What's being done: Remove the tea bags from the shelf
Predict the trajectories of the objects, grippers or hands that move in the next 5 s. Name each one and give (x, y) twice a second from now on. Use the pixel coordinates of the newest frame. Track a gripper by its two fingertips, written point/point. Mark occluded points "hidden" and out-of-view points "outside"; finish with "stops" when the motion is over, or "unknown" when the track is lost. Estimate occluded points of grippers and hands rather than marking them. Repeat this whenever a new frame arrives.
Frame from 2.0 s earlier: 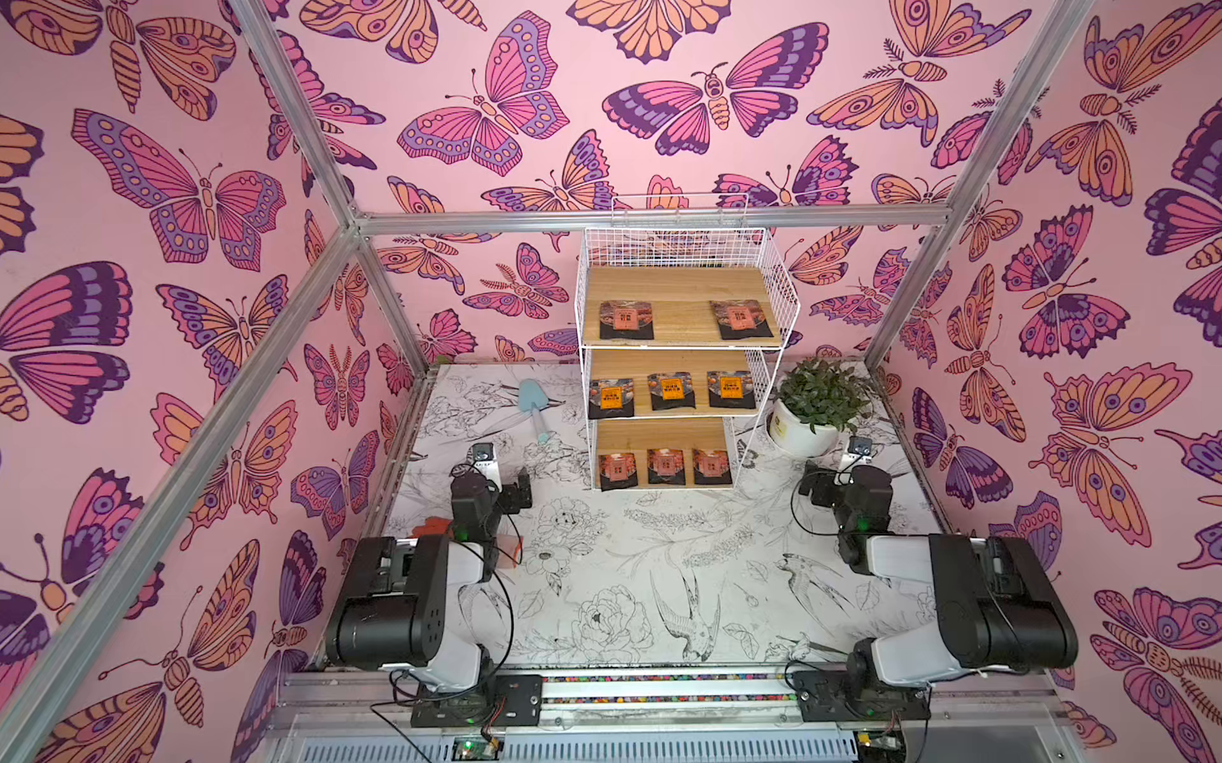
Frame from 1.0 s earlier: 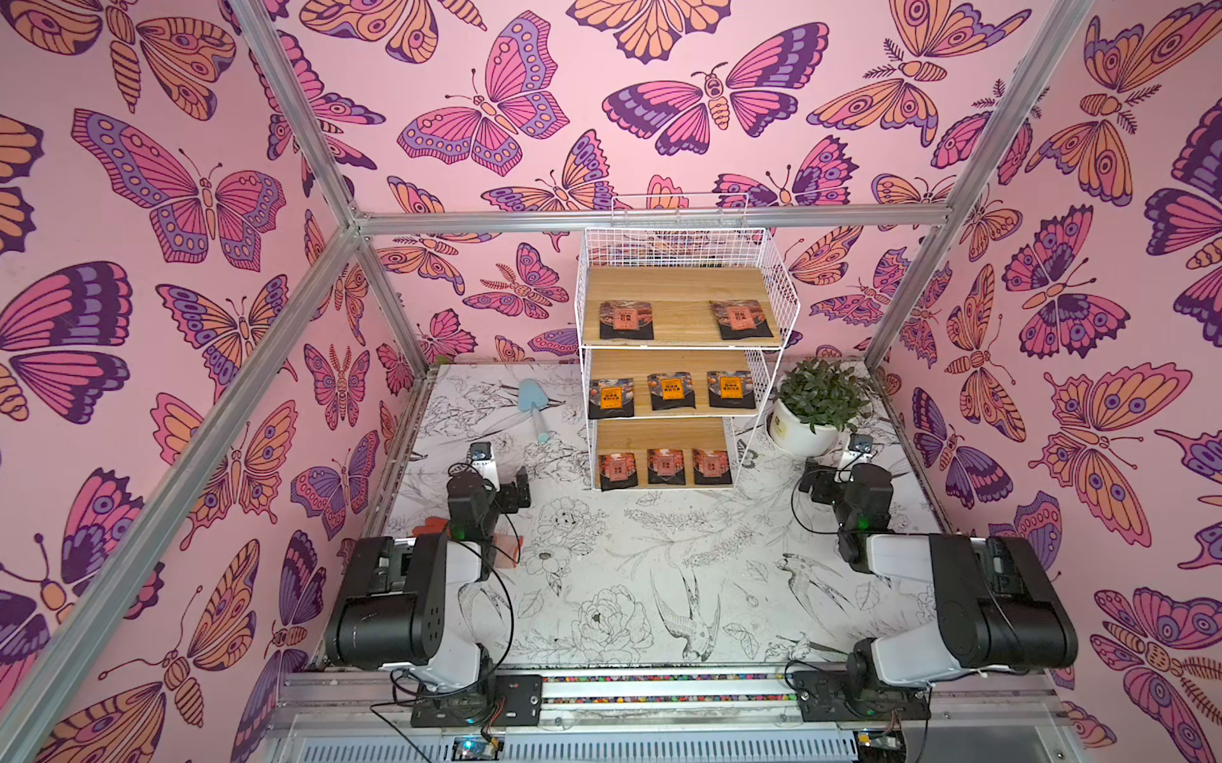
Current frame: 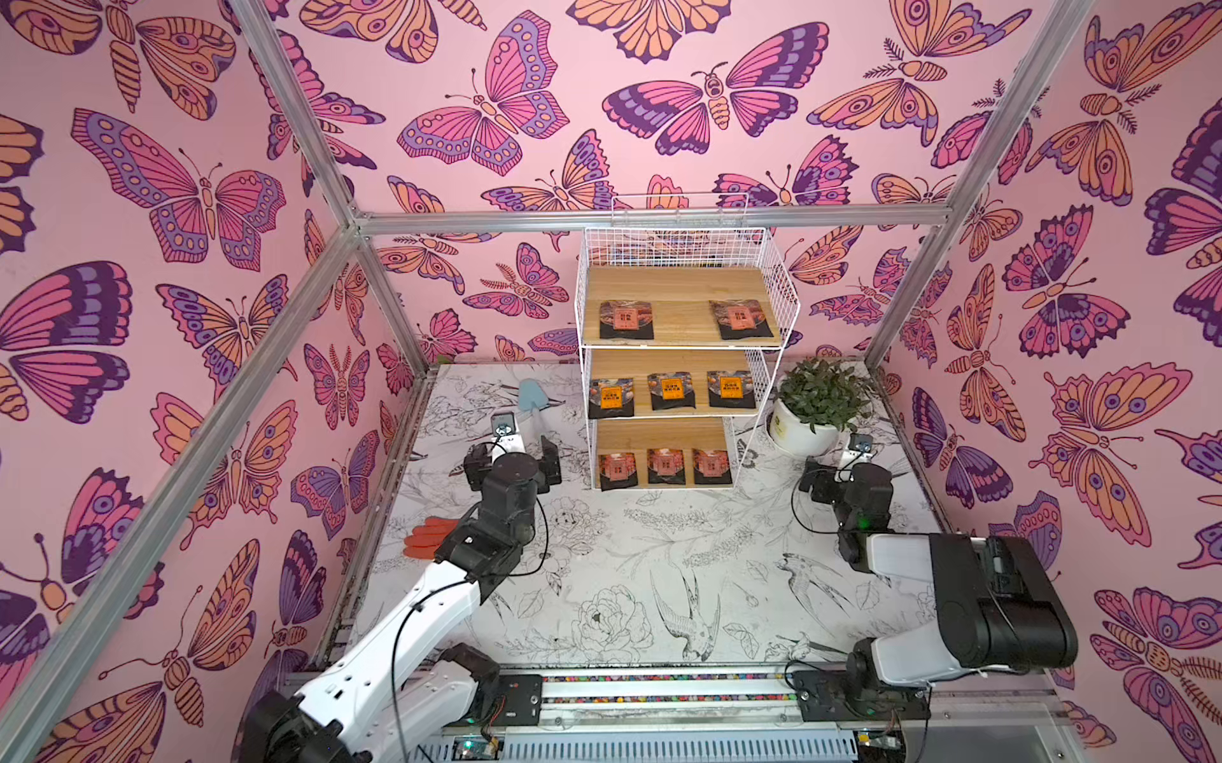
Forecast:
robot's left gripper: (487, 446)/(542, 439) (543, 437)/(611, 445) (607, 380)/(680, 399) (604, 318)/(676, 334) (614, 316)/(680, 329) (607, 312)/(672, 320) (601, 312)/(664, 319) (598, 319)/(659, 325) (606, 318)/(652, 321) (617, 319)/(633, 320) (630, 320)/(633, 320)

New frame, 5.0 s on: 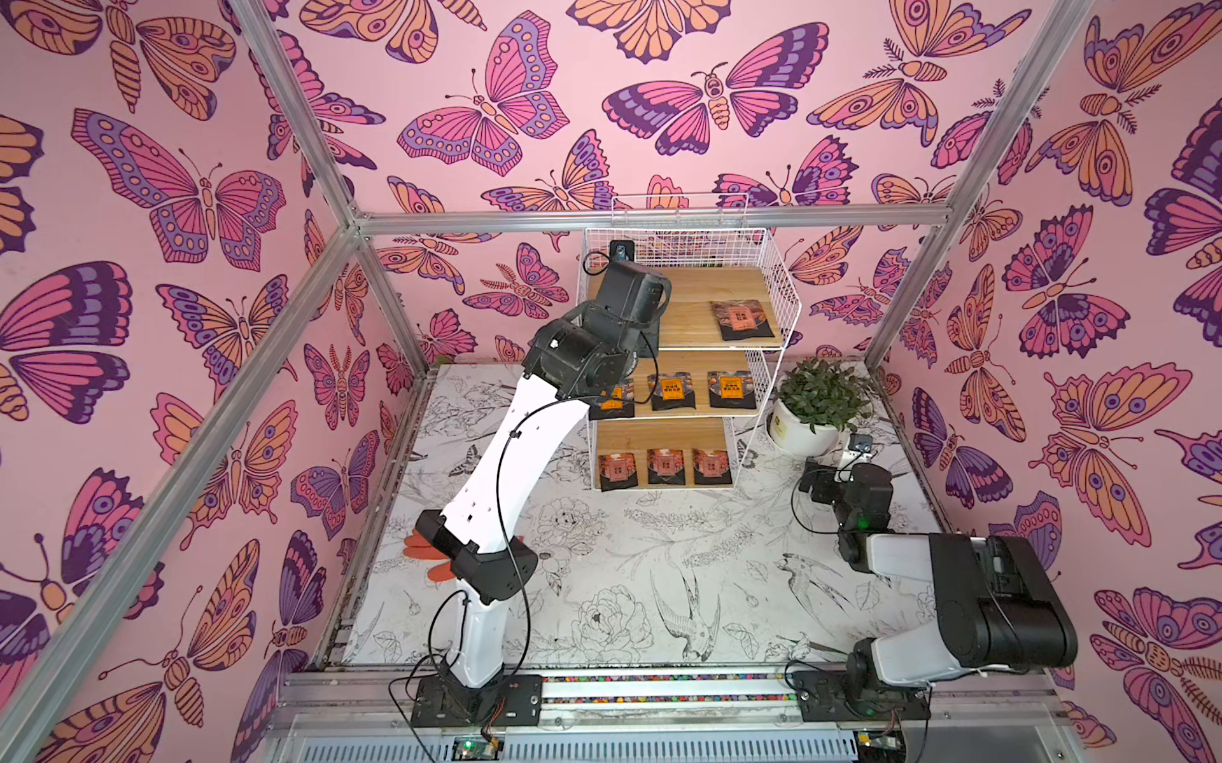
black tea bag with red label: hidden hidden (636, 408) hidden hidden hidden hidden (552, 521) stops
robot's left gripper: (630, 320)/(633, 320) (664, 335)/(667, 336) (626, 425)/(629, 426) (567, 505)/(570, 505) (543, 513)/(546, 512) (541, 514)/(549, 512) (529, 517)/(562, 510) (524, 511)/(570, 500) (516, 500)/(563, 489) stops
robot's right gripper: (807, 460)/(854, 468) (807, 460)/(854, 468) (807, 460)/(854, 468) (807, 460)/(854, 468) (807, 460)/(854, 468) (807, 460)/(854, 468) (807, 460)/(854, 468) (807, 460)/(854, 467) (847, 393)/(907, 403) (883, 337)/(957, 354) (746, 360)/(806, 365)

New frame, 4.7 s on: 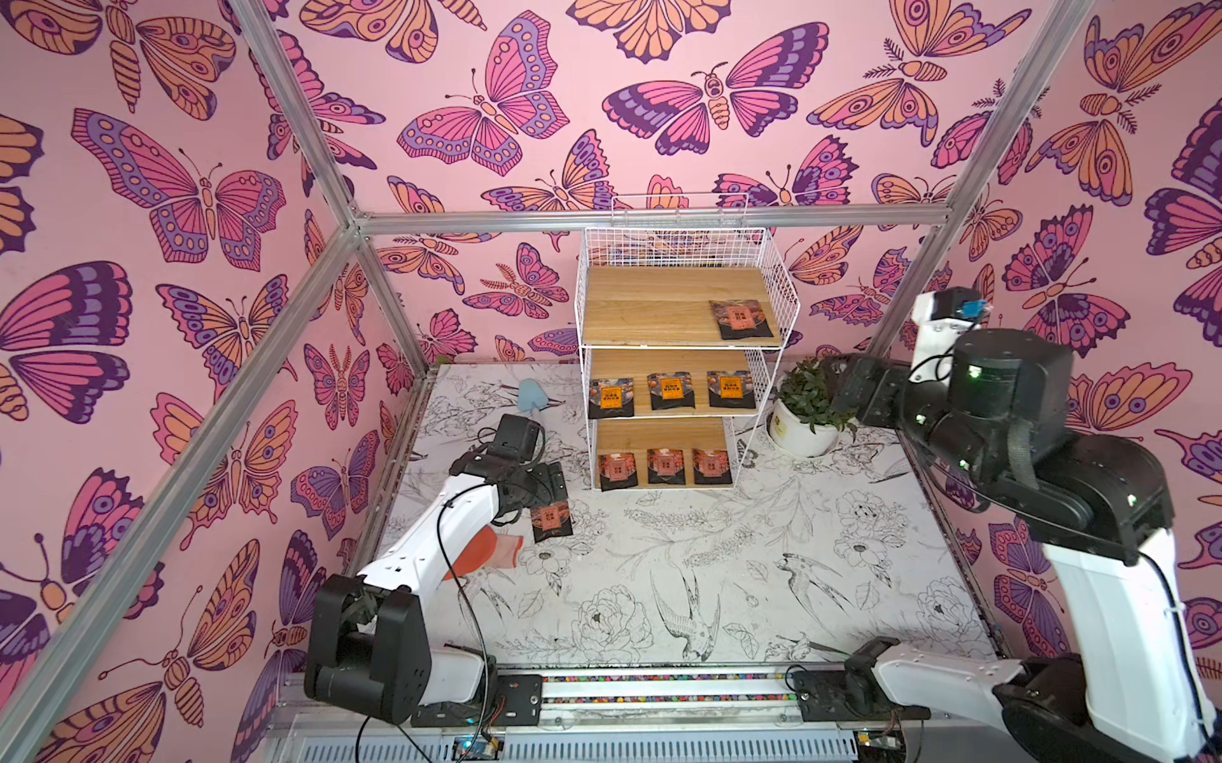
black tea bag with red label: (741, 319) (741, 319) hidden hidden hidden hidden hidden hidden (708, 319) (706, 330) (771, 411)
robot's right gripper: (822, 361)/(887, 372) (721, 353)/(785, 357) (699, 326)/(768, 325) (710, 309)/(777, 313) (699, 321)/(762, 323) (710, 318)/(764, 324) (712, 320)/(753, 324) (706, 322)/(723, 323) (700, 324)/(703, 325) (712, 344)/(714, 344) (801, 429)/(804, 429)

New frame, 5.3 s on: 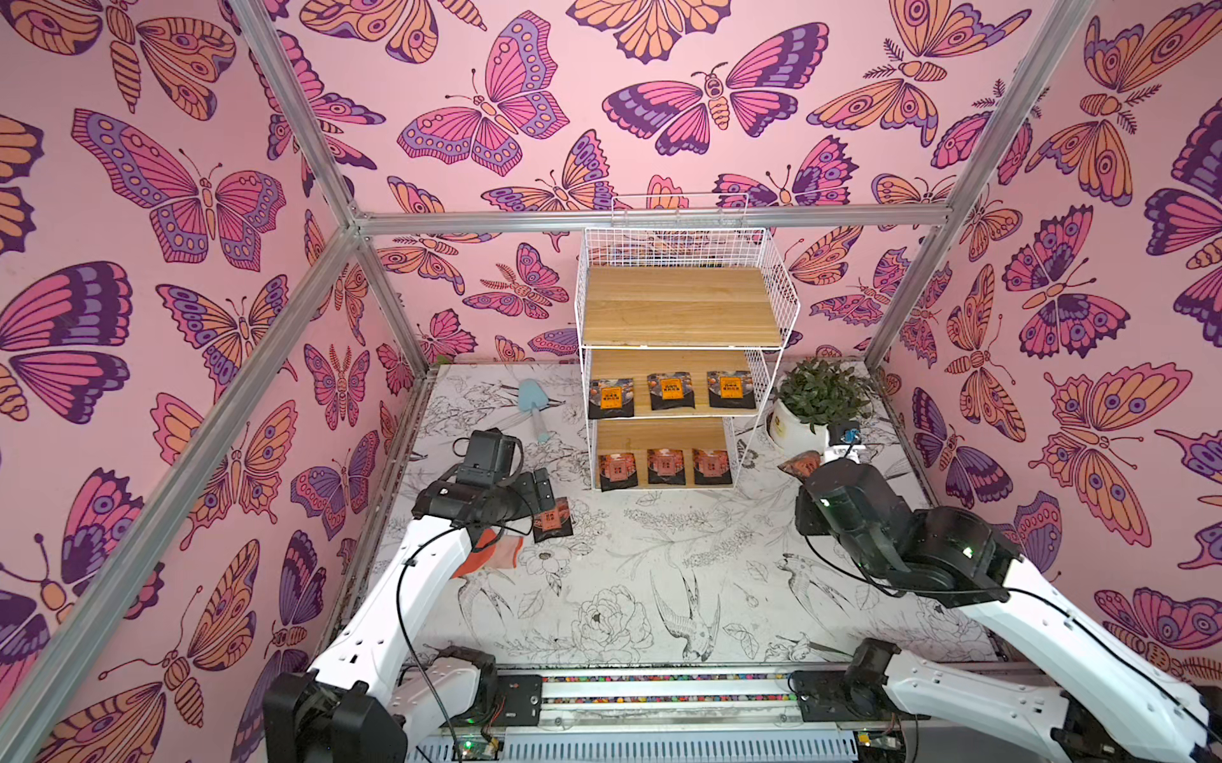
black tea bag with red label: (804, 467) hidden hidden hidden (808, 540) stops
robot's left gripper: (501, 504)/(548, 490) (502, 507)/(549, 493) (502, 508)/(549, 494) (503, 509)/(550, 495) (505, 510)/(552, 496) (520, 512)/(570, 509) (568, 476)/(621, 479) (586, 449)/(643, 454) (588, 432)/(645, 434) (588, 425)/(643, 422) (596, 416)/(647, 412)
robot's right gripper: (807, 484)/(810, 484) (814, 531)/(816, 532) (804, 539)/(806, 540) (799, 537)/(813, 541) (785, 524)/(827, 534) (784, 500)/(826, 512) (778, 492)/(820, 506) (779, 483)/(819, 498) (779, 477)/(818, 492) (787, 473)/(824, 489) (788, 471)/(824, 488)

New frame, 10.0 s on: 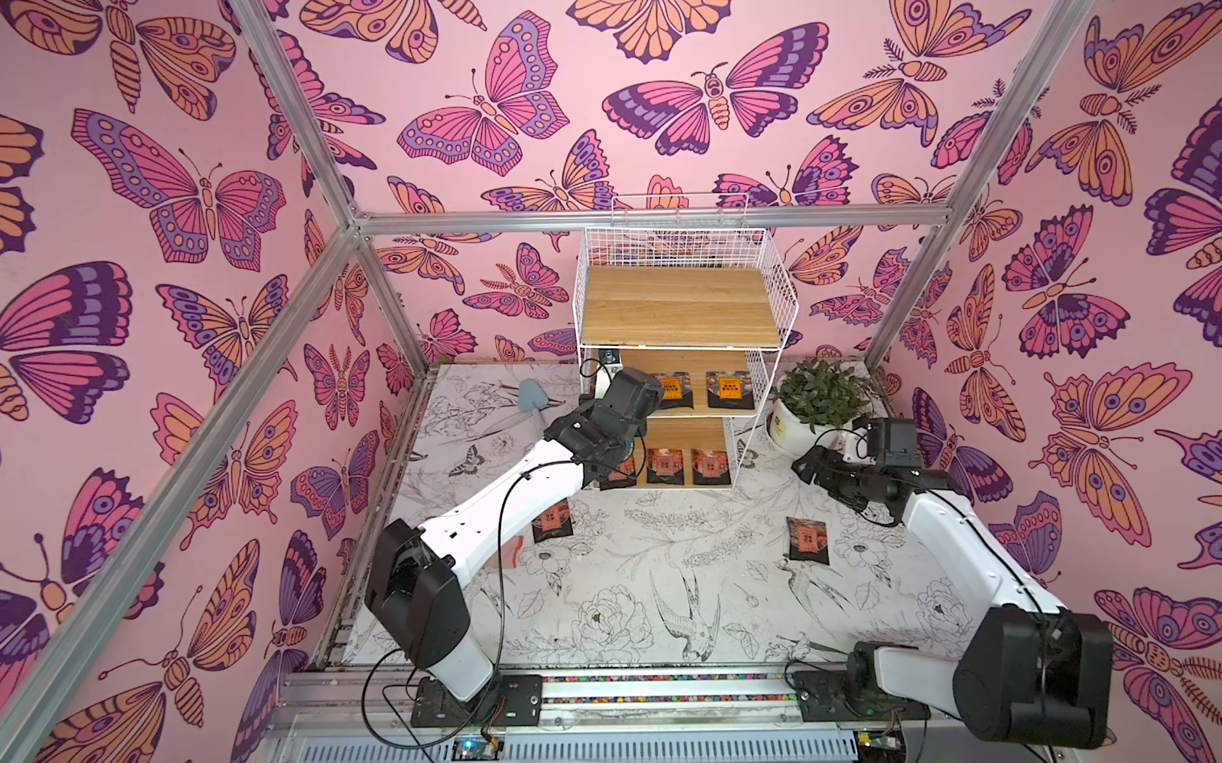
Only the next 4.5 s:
robot's left gripper: (599, 402)/(631, 400) (603, 402)/(620, 400) (610, 402)/(611, 402) (619, 407)/(621, 407) (618, 408)/(619, 408) (618, 446)/(620, 446) (532, 506)/(533, 505) (535, 526)/(537, 525) (533, 525)/(550, 521) (525, 518)/(557, 508)
robot's right gripper: (793, 465)/(826, 485) (794, 465)/(827, 485) (795, 465)/(827, 485) (794, 465)/(826, 485) (794, 465)/(826, 484) (795, 463)/(828, 482) (801, 462)/(834, 482) (805, 462)/(839, 482) (813, 462)/(850, 481) (819, 457)/(858, 472)

